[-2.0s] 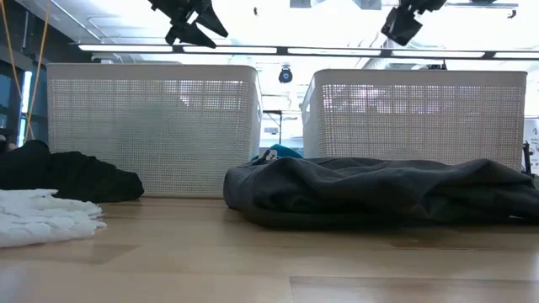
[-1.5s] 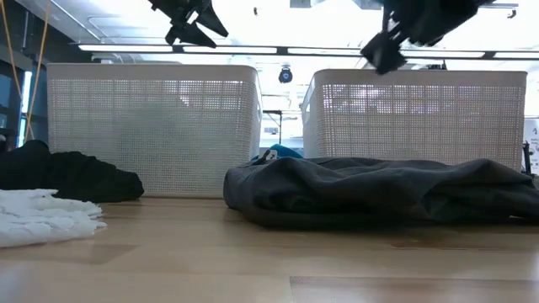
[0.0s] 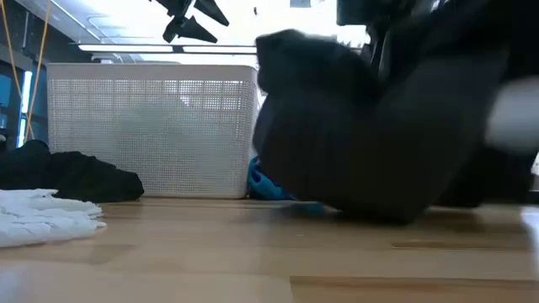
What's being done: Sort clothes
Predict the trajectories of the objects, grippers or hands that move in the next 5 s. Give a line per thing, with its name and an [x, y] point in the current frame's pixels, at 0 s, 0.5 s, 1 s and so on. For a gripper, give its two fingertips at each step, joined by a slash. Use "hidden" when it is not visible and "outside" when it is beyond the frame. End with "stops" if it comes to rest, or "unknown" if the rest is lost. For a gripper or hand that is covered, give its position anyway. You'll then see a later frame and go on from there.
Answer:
dark gray garment: [398, 114] [361, 33] [405, 114] [414, 152] stops
white mesh basket: [154, 130] [154, 130] [154, 130] [154, 130] [154, 130] [154, 130] [154, 130] [159, 130] [167, 129] [144, 129] [138, 130]
robot's left gripper: [216, 40]/[227, 25] [216, 41]/[226, 26] [215, 41]/[226, 26] [210, 49]/[221, 34] [212, 48]/[223, 33] [214, 45]/[224, 32] [215, 43]/[226, 29] [216, 42]/[226, 27] [213, 45]/[224, 31] [199, 27]/[209, 12] [189, 19]/[199, 4]
robot's right gripper: [367, 101]/[367, 102] outside [371, 93]/[371, 93] [382, 180]/[383, 180] [361, 107]/[369, 109] [294, 22]/[295, 31] [251, 69]/[251, 76] [256, 89]/[255, 88] [274, 82]/[269, 76] [224, 96]/[225, 82] [266, 59]/[261, 66]

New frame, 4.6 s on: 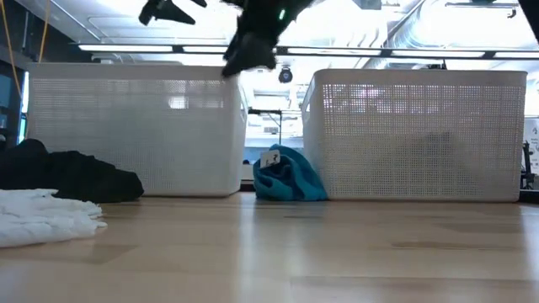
teal cloth: [289, 173] [290, 175] [291, 177] [286, 178] [279, 178] [280, 180] [280, 176] [266, 135] hidden hidden hidden
robot's left gripper: [195, 23]/[205, 8] [189, 19]/[199, 4] [189, 19]/[200, 4] [189, 19]/[200, 4] [193, 12]/outside [194, 9]/outside [194, 10]/outside [194, 10]/outside outside outside [179, 45]/[192, 32]
robot's right gripper: [225, 81]/[227, 67] [282, 85]/[276, 92] [279, 174]/[277, 162] [286, 197]/[286, 197] [284, 64]/[284, 64] [271, 145]/[272, 145] [288, 202]/[288, 201] [283, 74]/[283, 74] outside [218, 73]/[222, 77] [240, 13]/[246, 25]

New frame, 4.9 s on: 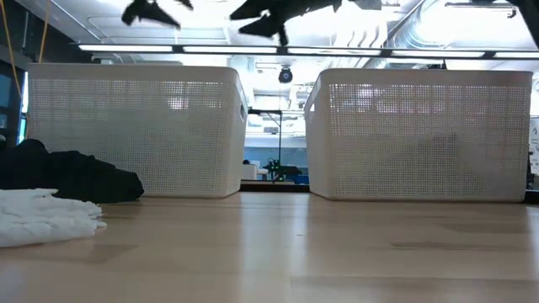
black garment: [66, 175] [66, 175] [66, 175] [66, 175] [66, 175] [67, 176] [70, 177] [72, 178] [101, 116] [168, 36] hidden
robot's left gripper: [180, 27]/[192, 12] [203, 112]/[217, 108] [183, 145]/[195, 144] [177, 47]/[185, 33] [93, 17]/outside [25, 86]/[20, 56] [23, 184]/[1, 184] [8, 204]/[8, 203] [96, 54]/[96, 54] outside outside
robot's right gripper: [231, 25]/[238, 37] outside/[263, 7] [261, 7]/[267, 20] [248, 29]/[256, 39] [227, 14]/[234, 21] [239, 39]/[247, 46] [239, 37]/[246, 43] [244, 15]/[251, 23] outside outside outside

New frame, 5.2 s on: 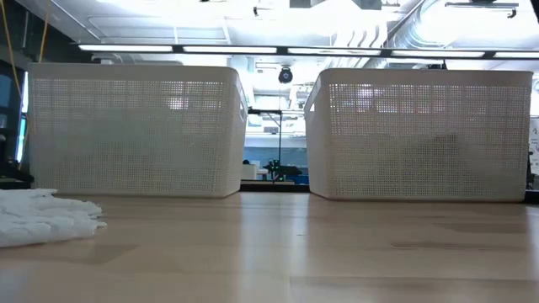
black garment: hidden [318, 46] [390, 105] hidden hidden hidden hidden hidden hidden hidden hidden
white garment: [46, 218] [46, 218] [46, 218] [46, 218] [46, 218] [46, 218] [46, 218] [46, 218] [46, 217] [56, 192] [94, 108]
robot's right gripper: outside [315, 16]/[315, 16] [404, 133]/[406, 132] [404, 128]/[420, 128] [367, 136]/[381, 140] [371, 140]/[384, 143] [331, 65]/[343, 80] [315, 50]/[324, 65] [315, 51]/[325, 67] [311, 45]/[321, 62] [308, 42]/[317, 58]

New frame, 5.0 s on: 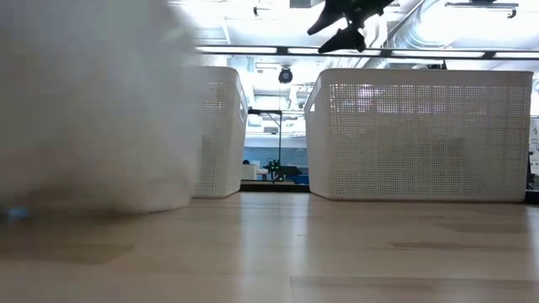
white garment: [94, 108] [118, 43] [115, 43] [168, 78] [156, 99] hidden hidden hidden [156, 109] [154, 108] [152, 106]
robot's left gripper: outside outside outside outside [138, 138]/[139, 138] [136, 119]/[138, 119] [191, 101]/[195, 97] [169, 156]/[171, 155] [178, 57]/[178, 57] [167, 30]/[167, 29] [165, 31]/[165, 31]
robot's right gripper: [308, 42]/[317, 58] [304, 36]/[313, 53] [303, 33]/[312, 51] [303, 31]/[312, 52] [302, 32]/[312, 52] [302, 33]/[312, 52] [309, 34]/[320, 53] [358, 21]/[364, 41] outside/[422, 8] outside outside

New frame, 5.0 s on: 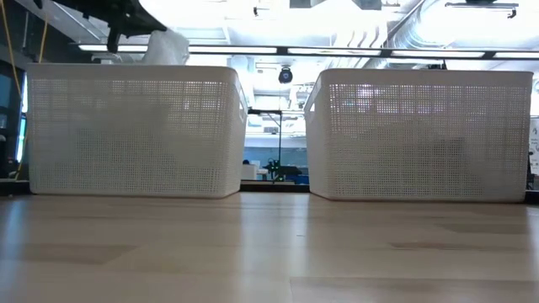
white garment: [152, 106] [147, 97] [137, 88] [134, 100] hidden hidden hidden hidden hidden hidden hidden
robot's left gripper: [165, 31]/[165, 31] [150, 5]/[151, 5] outside [118, 14]/[118, 14] [157, 96]/[158, 96] [146, 74]/[157, 72] [153, 144]/[159, 142] [176, 59]/[180, 54] outside outside [128, 33]/[127, 32]
robot's right gripper: outside outside [462, 34]/[462, 34] [431, 55]/[431, 55] [422, 63]/[422, 63] [421, 68]/[421, 68] [421, 68]/[421, 68] [421, 69]/[421, 69] [421, 68]/[421, 69] [419, 70]/[419, 70] [414, 74]/[414, 74]

